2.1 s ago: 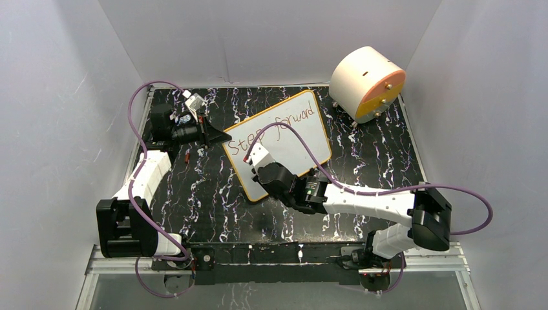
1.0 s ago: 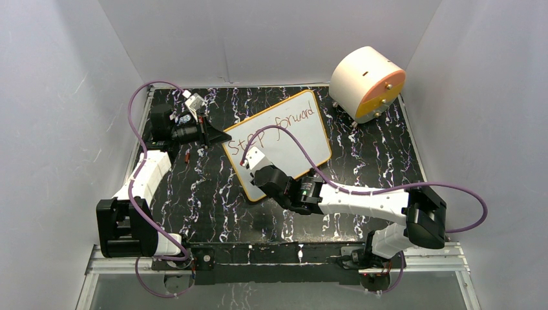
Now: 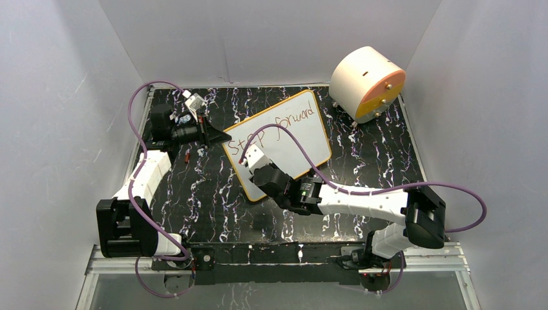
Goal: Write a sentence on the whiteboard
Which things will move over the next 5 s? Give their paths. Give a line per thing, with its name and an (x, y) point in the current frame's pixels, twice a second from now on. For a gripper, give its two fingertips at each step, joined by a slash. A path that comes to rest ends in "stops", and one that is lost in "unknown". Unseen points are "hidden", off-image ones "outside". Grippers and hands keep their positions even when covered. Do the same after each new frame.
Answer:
whiteboard marker: (253, 176) (253, 177) (255, 178) (256, 178) (255, 175) (258, 171) stops

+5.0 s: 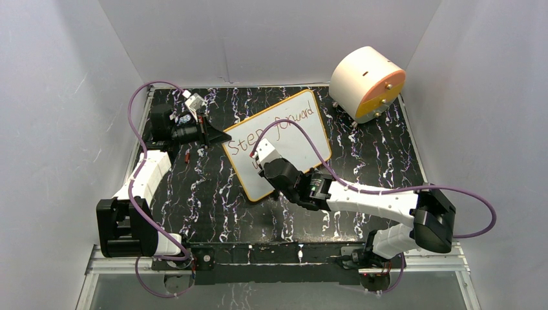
whiteboard marker: (262, 170) (262, 172) (265, 172) (267, 167) (266, 167) (270, 164) (273, 164) (271, 164) (271, 166) (272, 167) (274, 162)
robot's right gripper: (271, 168)/(273, 166) (273, 171)/(274, 170) (274, 173)/(276, 171) (275, 167)/(276, 166) (274, 167)/(276, 166) (279, 165)/(280, 163) (278, 164)/(280, 162) (276, 163)/(278, 162) (278, 168)/(279, 167) (280, 168)/(281, 167) (281, 161)/(283, 160)

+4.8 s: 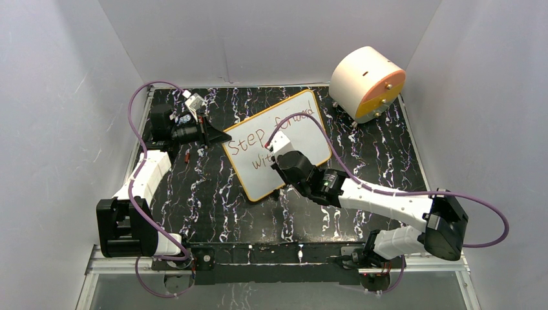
whiteboard marker: (275, 164) (273, 160) (272, 159) (274, 163) (275, 165) (275, 165) (275, 163) (277, 163) (279, 164) (287, 157) (291, 151)
robot's right gripper: (281, 163)/(283, 162) (279, 159)/(281, 158) (279, 159)/(280, 158) (281, 165)/(283, 164) (283, 170)/(285, 169) (282, 167)/(283, 166) (281, 163)/(283, 162) (283, 161)/(285, 159) (286, 168)/(288, 167) (292, 160)/(294, 159) (295, 152)/(297, 151)

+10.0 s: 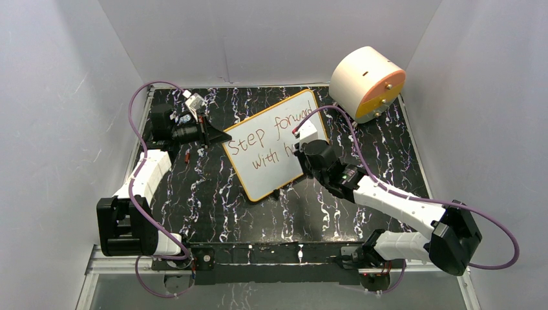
robot's right gripper: (300, 154)/(302, 153) (300, 157)/(301, 156) (303, 159)/(305, 158) (306, 155)/(308, 154) (302, 150)/(304, 149) (301, 153)/(302, 152) (305, 153)/(307, 152) (307, 150)/(309, 149) (306, 149)/(307, 148) (308, 157)/(310, 156) (310, 161)/(312, 160)

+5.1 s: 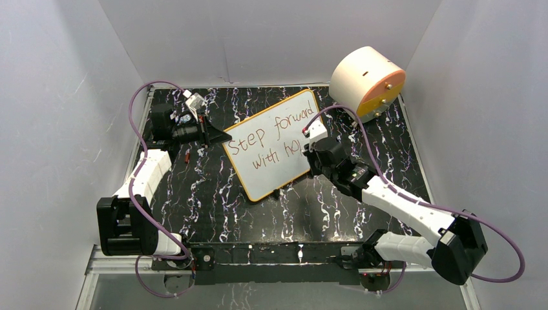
whiteboard marker: (307, 152) (305, 147) (306, 144) (307, 143) (309, 145) (311, 144) (313, 143) (312, 143) (312, 142) (313, 139) (312, 137)
robot's right gripper: (309, 158)/(311, 157) (307, 150)/(309, 149) (306, 147)/(308, 146) (308, 146)/(310, 145) (309, 153)/(311, 153) (309, 154)/(311, 153) (315, 148)/(317, 148) (312, 148)/(314, 147) (313, 148)/(315, 147) (315, 145)/(317, 144) (312, 141)/(314, 141)

